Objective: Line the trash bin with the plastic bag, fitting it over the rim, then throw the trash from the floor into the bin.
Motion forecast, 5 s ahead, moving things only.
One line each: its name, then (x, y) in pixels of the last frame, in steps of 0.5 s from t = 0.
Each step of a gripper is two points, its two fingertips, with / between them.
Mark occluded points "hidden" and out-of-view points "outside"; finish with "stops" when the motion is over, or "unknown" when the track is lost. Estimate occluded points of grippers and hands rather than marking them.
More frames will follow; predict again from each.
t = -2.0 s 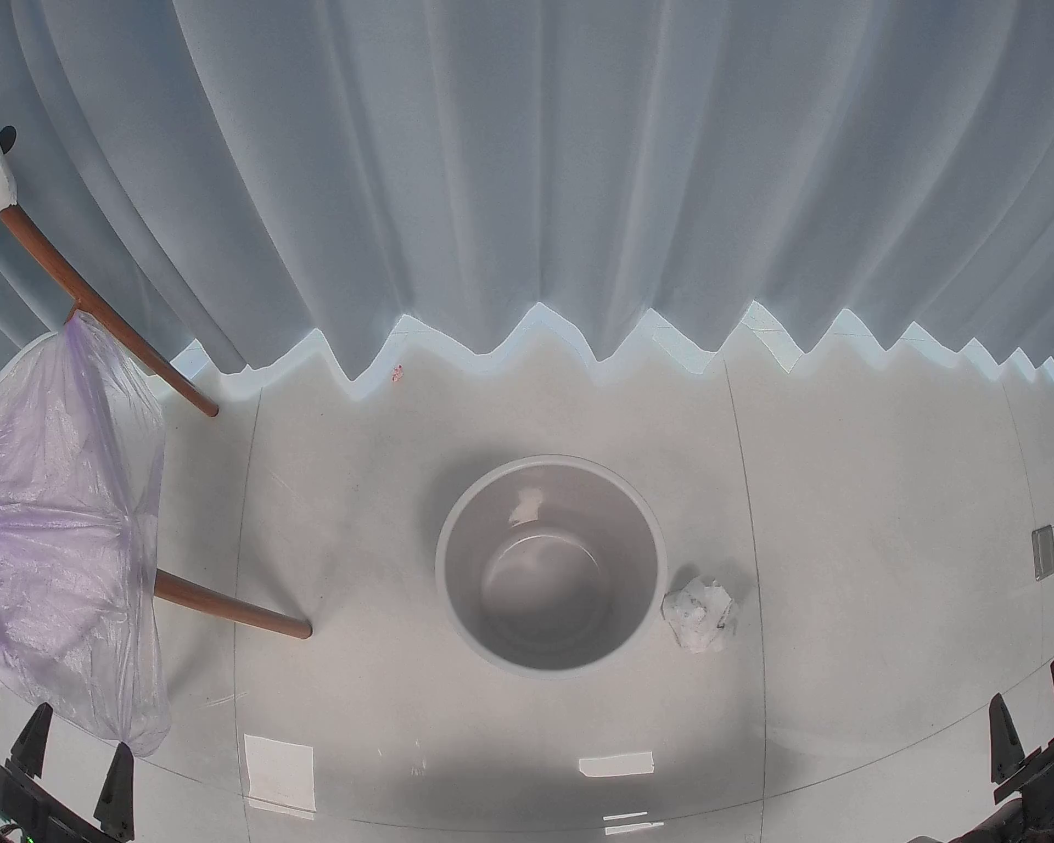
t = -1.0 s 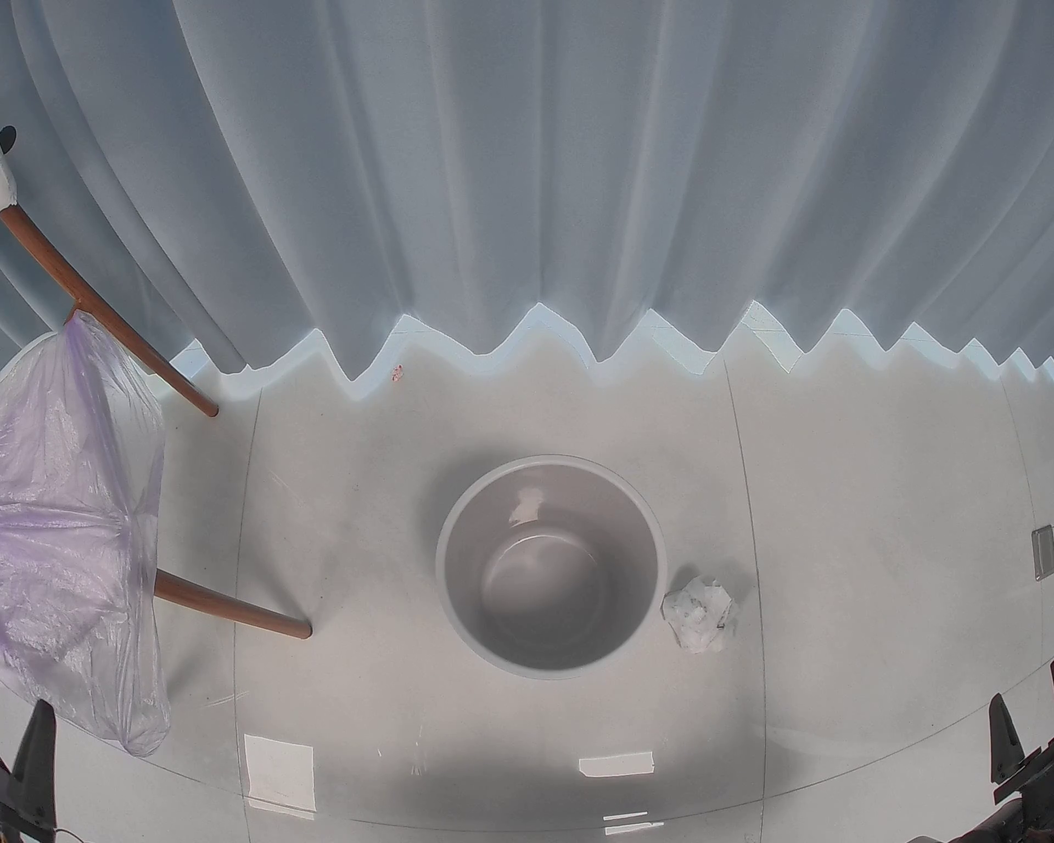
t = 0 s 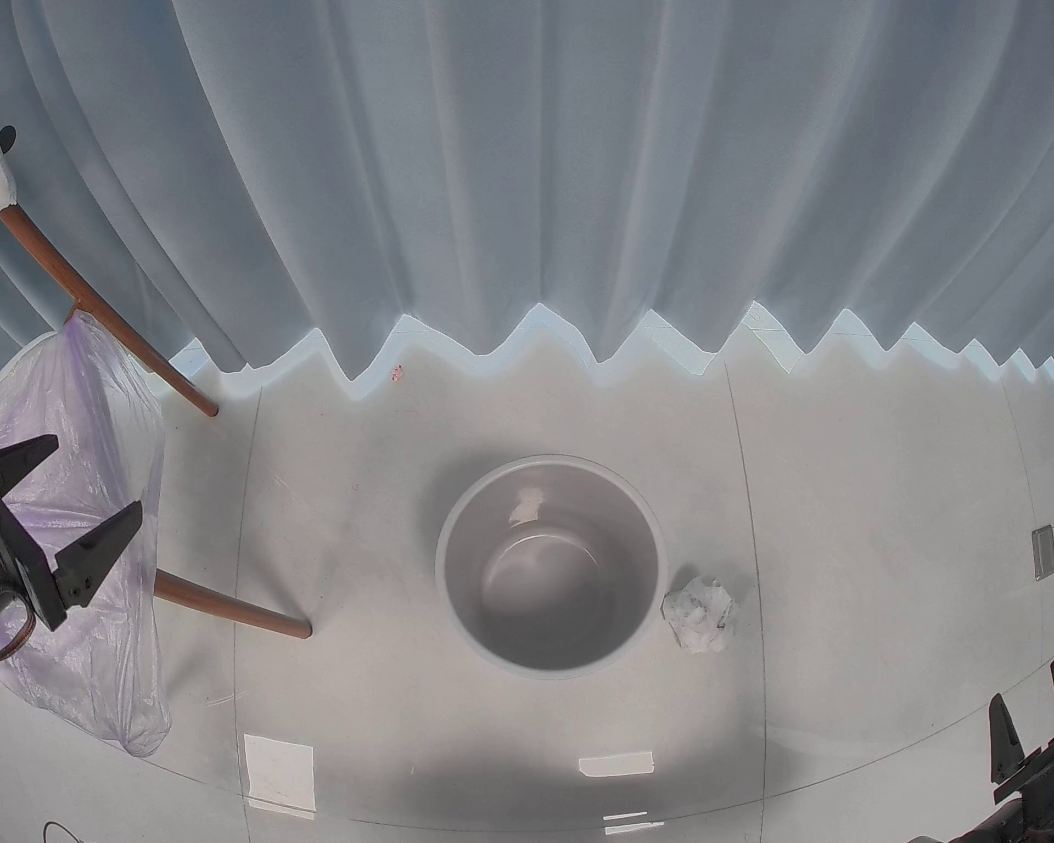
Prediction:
purple plastic bag: (76, 537) (76, 537) (76, 537) (76, 537) (76, 537) (76, 537) (76, 540) (84, 550) (101, 554) (123, 553) (147, 552)
robot's left gripper: (56, 440)/(135, 507) (69, 402)/(164, 459) (84, 407)/(184, 466) (53, 416)/(144, 464) (57, 419)/(145, 463) (65, 430)/(150, 472) (108, 461)/(112, 463) (113, 477)/(117, 479) (132, 470)/(136, 472) (129, 471)/(132, 473) (168, 486)/(171, 488)

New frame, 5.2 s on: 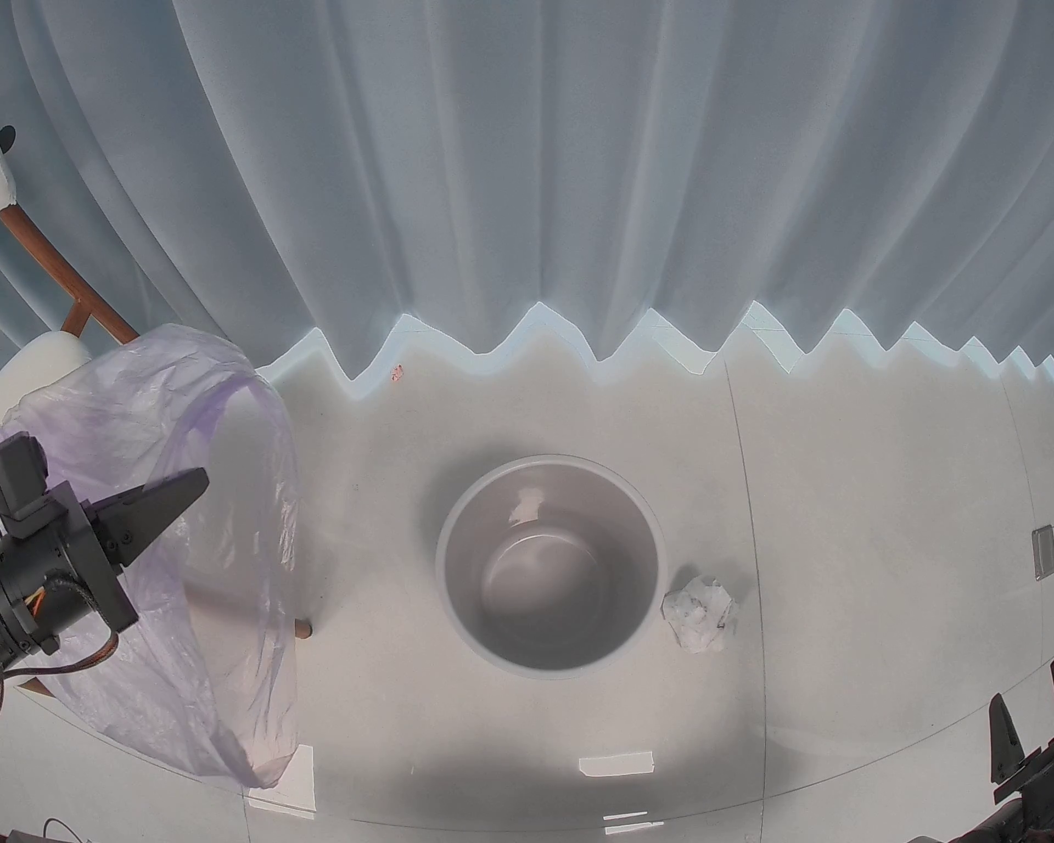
purple plastic bag: (156, 552) (216, 525) (317, 506) (441, 466) (511, 484) (540, 549) (561, 609) (571, 625) (595, 625) (619, 624) (625, 628)
robot's left gripper: (199, 475)/(202, 477) (299, 410)/(302, 412) (407, 339)/(411, 340) (428, 165)/(433, 162) (443, 169)/(448, 166) (455, 293)/(461, 293) (471, 483)/(475, 485) (579, 531)/(585, 534) (667, 489)/(673, 491) (728, 523)/(735, 525) (678, 507)/(684, 508)

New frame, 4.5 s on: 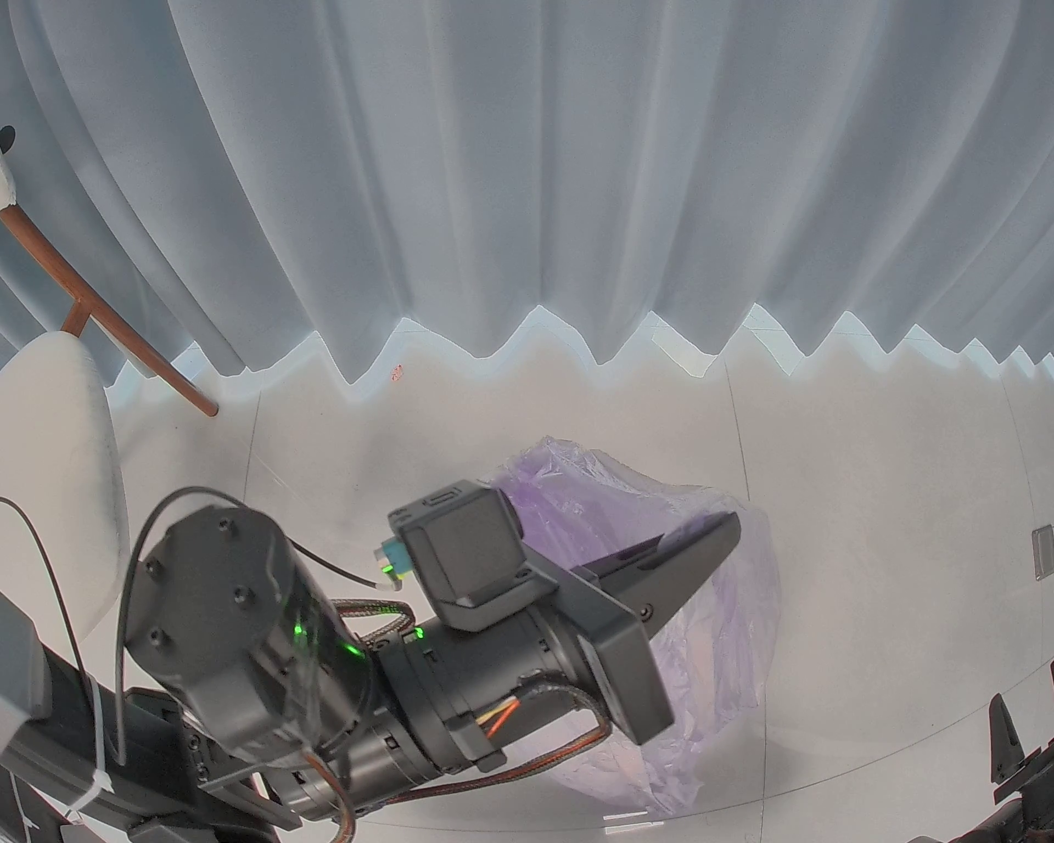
purple plastic bag: (619, 624) (625, 628) (607, 612) (578, 596) (563, 588) (561, 581) (564, 577) (562, 575) (564, 577) (577, 583) (597, 591)
robot's left gripper: (728, 523)/(735, 525) (678, 507)/(684, 508) (521, 396)/(525, 396) (439, 390)/(441, 390) (422, 378)/(425, 377) (396, 367)/(398, 366) (402, 380)/(405, 379) (405, 380)/(408, 379) (412, 388)/(414, 388) (413, 391)/(416, 390) (456, 428)/(459, 428)
robot's right gripper: (998, 699)/(1053, 668) (998, 699)/(1053, 668) (998, 699)/(1053, 668) (998, 699)/(1053, 668) (998, 699)/(1053, 668) (998, 699)/(1053, 668) (996, 701)/(1052, 668) (1053, 648)/outside (1022, 599)/outside (906, 645)/(951, 579) (794, 712)/(839, 628)

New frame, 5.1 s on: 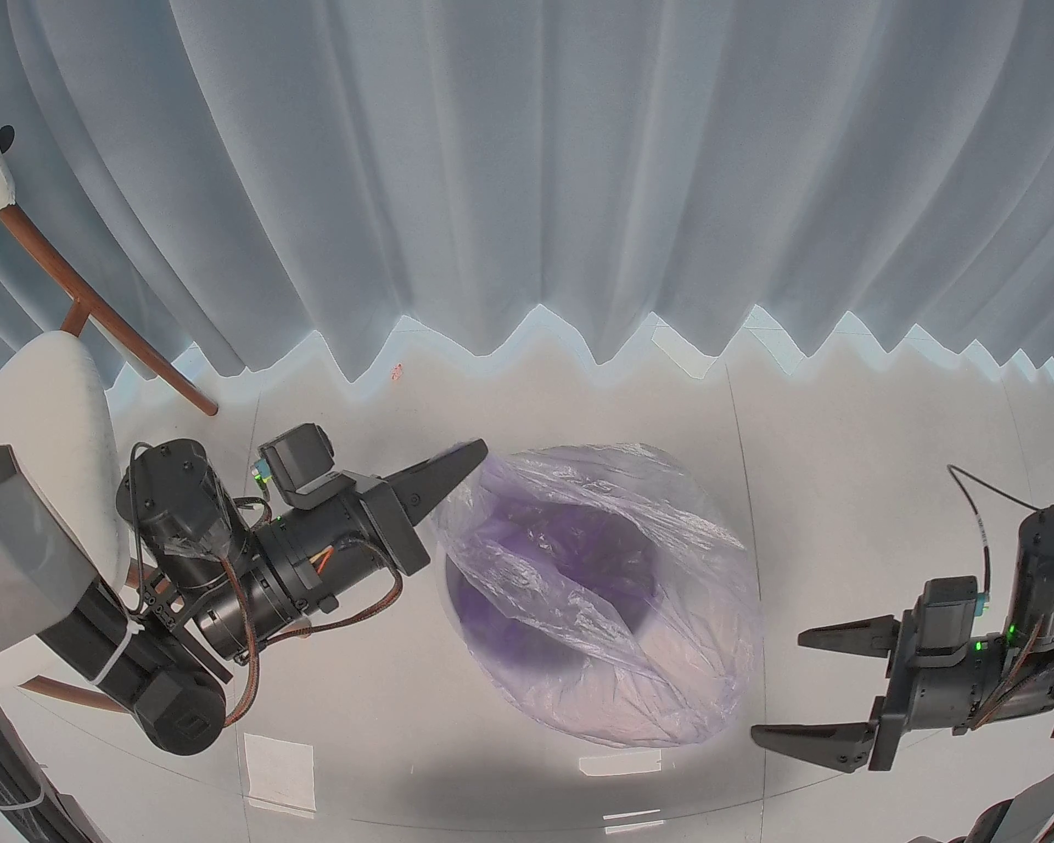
purple plastic bag: (603, 593) (603, 593) (603, 593) (602, 592) (600, 588) (595, 559) (575, 525) stops
robot's left gripper: (477, 448)/(480, 448) (483, 455)/(486, 455) (479, 452)/(482, 452) (481, 464)/(484, 465) (466, 455)/(469, 455) (441, 438)/(444, 438) (403, 408)/(405, 406) (401, 446)/(403, 445) (405, 480)/(407, 479) stops
robot's right gripper: (761, 731)/(805, 644) (693, 681)/(754, 604) (695, 606)/(761, 538) (684, 618)/(750, 553) (714, 546)/(718, 543) (678, 426)/(682, 425) (630, 387)/(633, 387) (643, 401)/(646, 401) (644, 396)/(662, 399) (666, 384)/(718, 417) (732, 493)/(796, 529)

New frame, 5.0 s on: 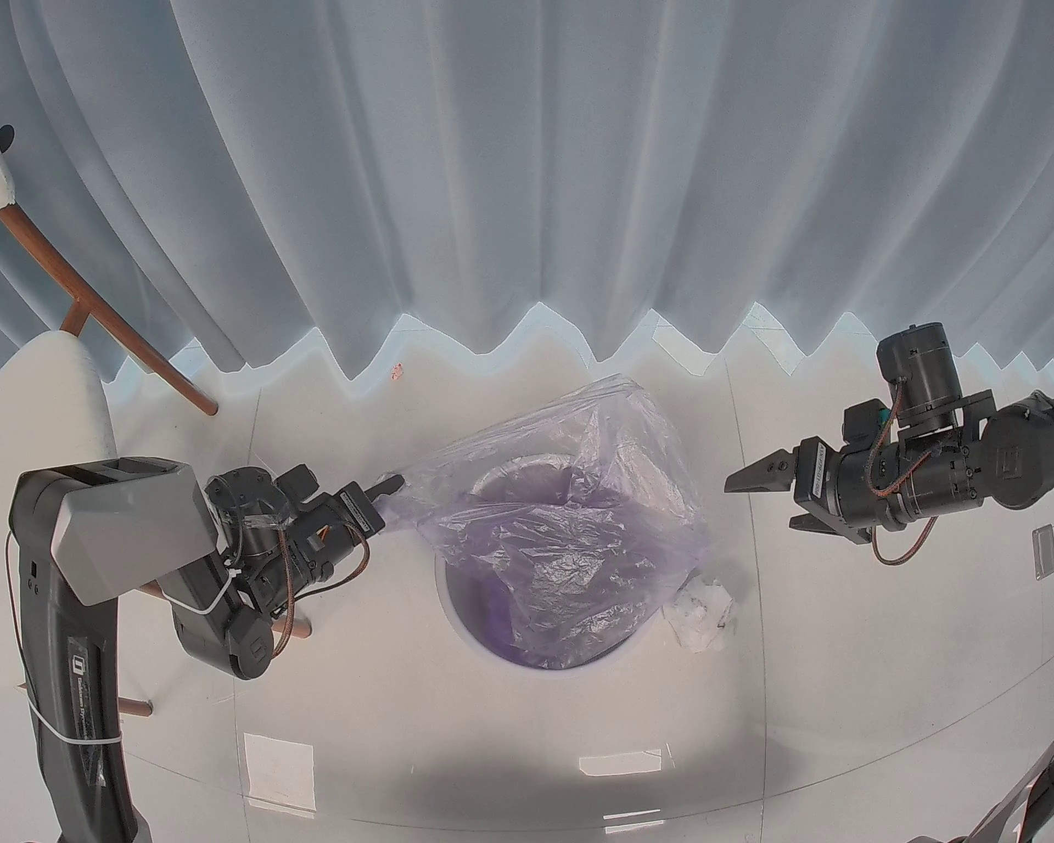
purple plastic bag: (568, 522) (568, 522) (567, 522) (564, 522) (567, 519) (577, 499) (579, 506) (575, 536) (571, 566) (566, 576) (559, 584)
robot's left gripper: (398, 480)/(400, 479) (400, 484)/(402, 482) (401, 486)/(402, 485) (401, 488)/(403, 487) (396, 490)/(398, 489) (389, 495)/(391, 495) (392, 502)/(394, 502) (397, 529)/(399, 529) (407, 580)/(409, 580) (407, 605)/(410, 605) (393, 628)/(396, 628)
robot's right gripper: (731, 491)/(794, 527) (699, 536)/(767, 565) (666, 512)/(735, 550) (636, 571)/(701, 599) (684, 564)/(688, 567) (722, 457)/(725, 460) (720, 427)/(723, 429) (720, 506)/(723, 508) (726, 586)/(729, 588) (716, 638)/(720, 639) (721, 656)/(725, 657)

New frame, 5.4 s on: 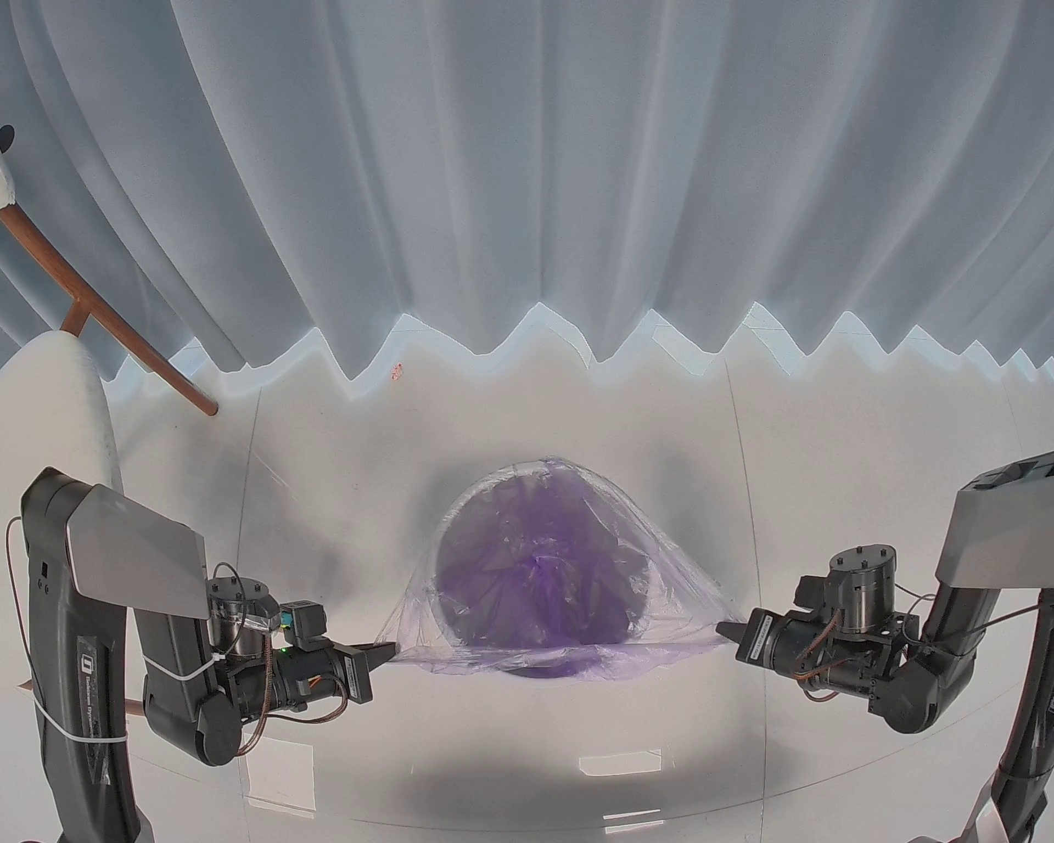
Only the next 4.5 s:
robot's left gripper: (394, 646)/(397, 647) (404, 658)/(406, 659) (394, 652)/(422, 661) (373, 612)/(426, 622) (353, 546)/(401, 564) (339, 526)/(377, 567) (325, 513)/(364, 552) (335, 526)/(374, 566) (343, 541)/(389, 590) (347, 545)/(393, 593)
robot's right gripper: (724, 631)/(727, 632) (716, 613)/(719, 614) (712, 587)/(757, 618) (756, 594)/(794, 639) (717, 592)/(763, 651) (633, 598)/(693, 651) (597, 559)/(652, 629) (550, 609)/(605, 678) (528, 609)/(582, 678) (534, 595)/(585, 663)

